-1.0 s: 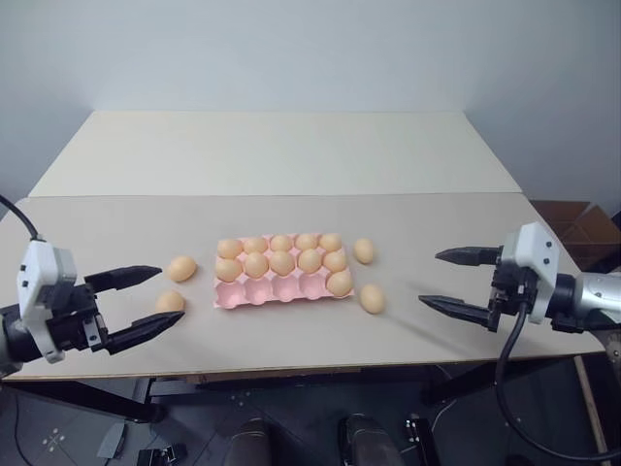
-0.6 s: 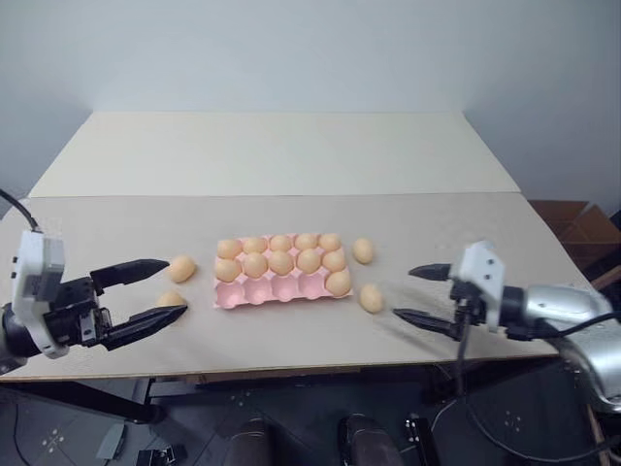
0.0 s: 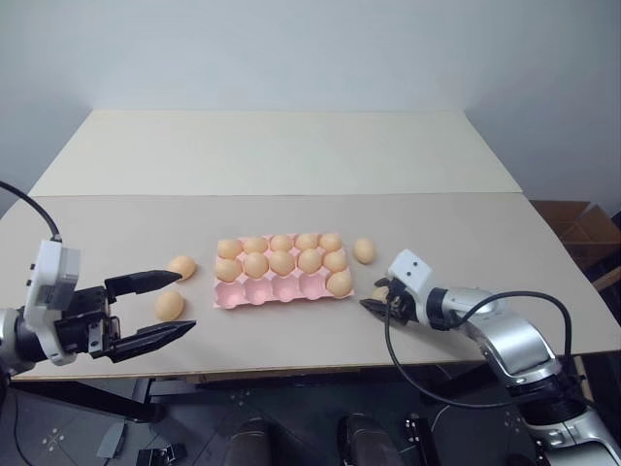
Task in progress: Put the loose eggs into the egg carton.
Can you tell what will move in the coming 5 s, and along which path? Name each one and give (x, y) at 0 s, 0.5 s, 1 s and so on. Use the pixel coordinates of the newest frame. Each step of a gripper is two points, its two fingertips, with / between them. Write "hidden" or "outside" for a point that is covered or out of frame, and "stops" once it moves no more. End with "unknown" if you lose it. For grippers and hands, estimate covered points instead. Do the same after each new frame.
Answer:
light brown egg: (381, 297) (366, 254) (309, 283) stops
light brown egg: (364, 250) (357, 249) (361, 249) (361, 249) (361, 249) (361, 249) (356, 252) (327, 265) (298, 278) (283, 284) (280, 284)
left gripper: (182, 276)/(197, 322) (182, 279)/(197, 325) (182, 282)/(199, 327) (168, 284)/(187, 328) (151, 289)/(173, 330) (149, 289)/(172, 331) (145, 291)/(170, 332) (150, 283)/(173, 325) (154, 275)/(176, 317) (155, 273)/(176, 314) (141, 286)/(164, 327)
right gripper: (374, 283)/(359, 302) (350, 238)/(336, 260) (303, 271)/(280, 282) (353, 249)/(331, 283) (414, 261)/(395, 297) (388, 242)/(367, 272) (362, 234)/(342, 260) (333, 235)/(312, 266) (304, 236)/(283, 272) (307, 218)/(283, 260) (390, 258)/(376, 298)

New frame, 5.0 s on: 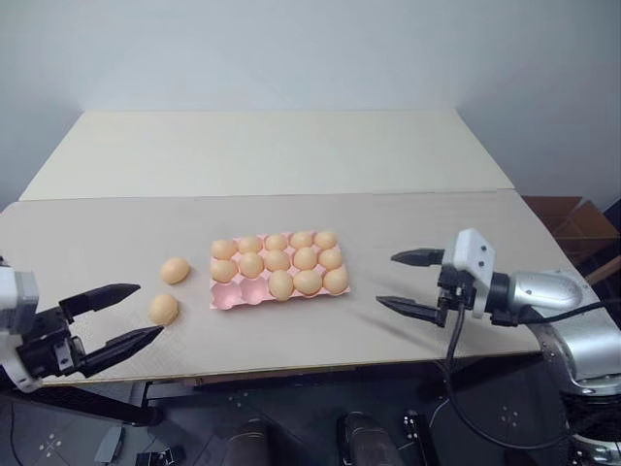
light brown egg: (163, 310) (166, 308) (168, 306) (184, 298) (244, 271) (258, 288) stops
light brown egg: (175, 271) (178, 270) (180, 268) (180, 268) hidden hidden hidden hidden (185, 267) (186, 267) (186, 261)
left gripper: (141, 286)/(164, 327) (128, 303)/(162, 333) (152, 305)/(189, 314) (175, 297)/(200, 301) (235, 261)/(259, 277) (233, 256)/(262, 284) (192, 256)/(226, 283) (151, 256)/(189, 282) (133, 250)/(173, 269) (159, 256)/(190, 271) (180, 252)/(204, 265)
right gripper: (390, 258)/(376, 298) (392, 249)/(376, 289) (383, 247)/(368, 290) (380, 243)/(365, 287) (381, 242)/(362, 284) (382, 241)/(362, 283) (385, 242)/(367, 284) (388, 243)/(372, 286) (391, 242)/(375, 284) stops

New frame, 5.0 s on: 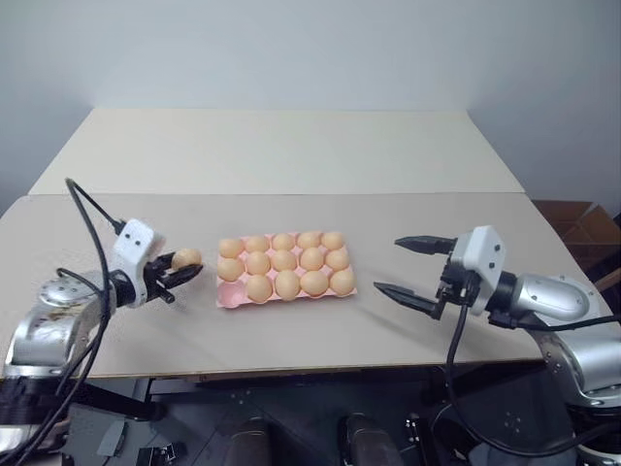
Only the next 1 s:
light brown egg: (186, 261) (232, 288) (230, 292)
left gripper: (180, 252)/(204, 265) (237, 270)/(254, 292) (178, 249)/(207, 281)

